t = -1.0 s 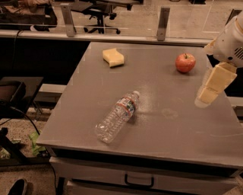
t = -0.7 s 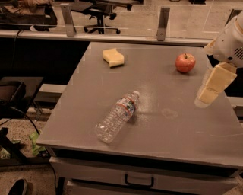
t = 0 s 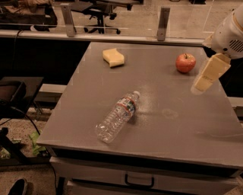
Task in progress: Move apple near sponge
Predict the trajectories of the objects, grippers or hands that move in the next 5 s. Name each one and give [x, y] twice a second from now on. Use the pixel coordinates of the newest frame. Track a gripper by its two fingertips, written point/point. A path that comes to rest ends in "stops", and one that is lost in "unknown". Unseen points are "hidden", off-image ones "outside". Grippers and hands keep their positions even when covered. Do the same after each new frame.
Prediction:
red apple: [185, 63] [185, 63] [185, 63] [185, 63] [185, 63] [185, 63] [185, 63] [185, 63] [184, 61] [173, 57] [157, 55]
robot gripper: [196, 91]/[196, 83] [194, 80]/[194, 73] [193, 73]/[193, 67] [193, 69]/[192, 64] [190, 71]/[189, 65] [186, 73]/[186, 66] [181, 74]/[182, 66] [179, 72]/[180, 63] [177, 69]/[179, 61] [167, 64]/[168, 57] [151, 62]/[154, 55]

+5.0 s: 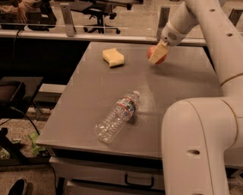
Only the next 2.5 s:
red apple: [157, 55] [145, 55] [136, 56] [135, 57] [134, 58] [134, 59]
robot gripper: [151, 62]/[154, 55] [140, 62]/[142, 55] [131, 64]/[134, 56] [131, 65]/[133, 57] stops

